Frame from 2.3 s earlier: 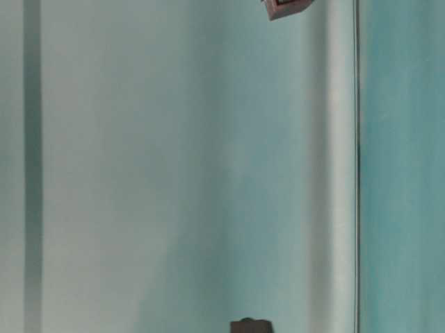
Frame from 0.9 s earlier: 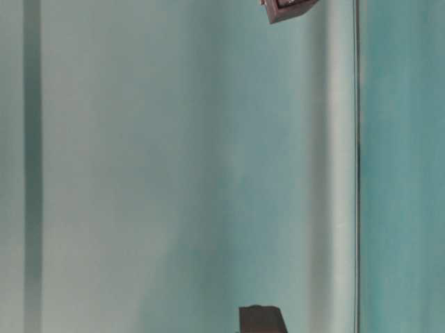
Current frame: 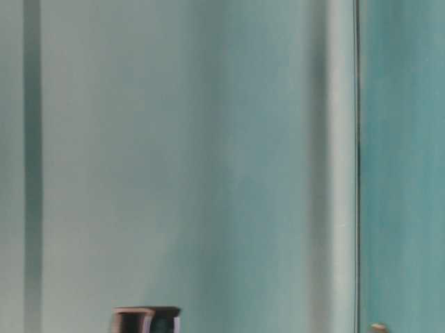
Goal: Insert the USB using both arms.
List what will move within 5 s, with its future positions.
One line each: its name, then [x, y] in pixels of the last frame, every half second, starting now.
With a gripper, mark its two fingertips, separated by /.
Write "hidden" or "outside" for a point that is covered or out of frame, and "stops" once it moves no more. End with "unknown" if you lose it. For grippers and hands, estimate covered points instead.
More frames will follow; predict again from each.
black male USB plug: hidden hidden [290, 1] [244, 1] [251, 32] [259, 62] [266, 91] [267, 103] [270, 103] [271, 105] [273, 108]
black female USB socket: [378, 330] hidden hidden [295, 286] [288, 240] [281, 195] [278, 154] [277, 145] [280, 143] stops
left gripper: outside outside outside [282, 289]/[311, 291] [275, 244]/[304, 246] [269, 199]/[298, 200] [266, 159]/[296, 160] [265, 150]/[296, 151] [267, 147]/[297, 148] [267, 144]/[297, 145] [267, 142]/[298, 143]
right gripper: outside outside outside outside outside outside [256, 93]/[277, 85] [257, 107]/[278, 98] [259, 108]/[281, 99] [261, 110]/[283, 101] [263, 115]/[285, 106]

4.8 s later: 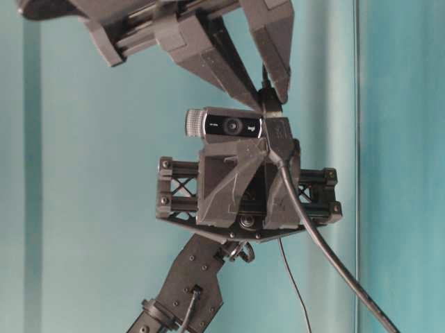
black male USB plug: [271, 105] [275, 112] [278, 107] [280, 98] [335, 93] [379, 92] hidden hidden hidden hidden hidden
black female USB socket: [280, 140] [281, 145] [284, 140] [288, 133] [344, 126] [387, 125] hidden hidden hidden hidden hidden
left gripper: [267, 143]/[297, 144] [268, 142]/[299, 142] [271, 135]/[301, 135] [275, 127]/[303, 127] [335, 122]/[355, 130] [385, 118]/[393, 130] outside outside outside [325, 200]/[317, 195] outside
right gripper: [261, 112]/[284, 103] [264, 120]/[287, 112] [259, 116]/[295, 105] [251, 108]/[305, 93] [234, 80]/[293, 71] outside outside outside outside outside outside

